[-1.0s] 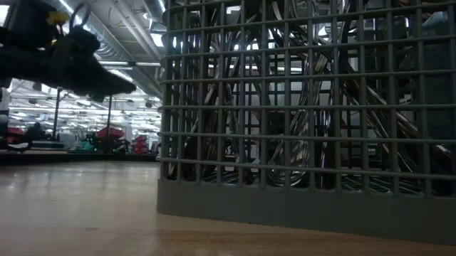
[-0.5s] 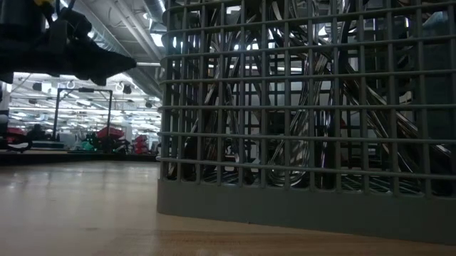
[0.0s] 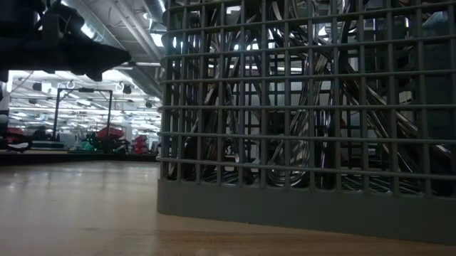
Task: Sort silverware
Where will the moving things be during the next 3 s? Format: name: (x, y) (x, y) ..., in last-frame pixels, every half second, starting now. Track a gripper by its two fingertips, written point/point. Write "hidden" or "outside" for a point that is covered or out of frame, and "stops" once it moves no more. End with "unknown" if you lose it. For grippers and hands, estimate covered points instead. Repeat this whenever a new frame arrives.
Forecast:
robot's left gripper: (131, 58)/(130, 56) (128, 77)/(126, 75) (126, 86)/(124, 85) stops

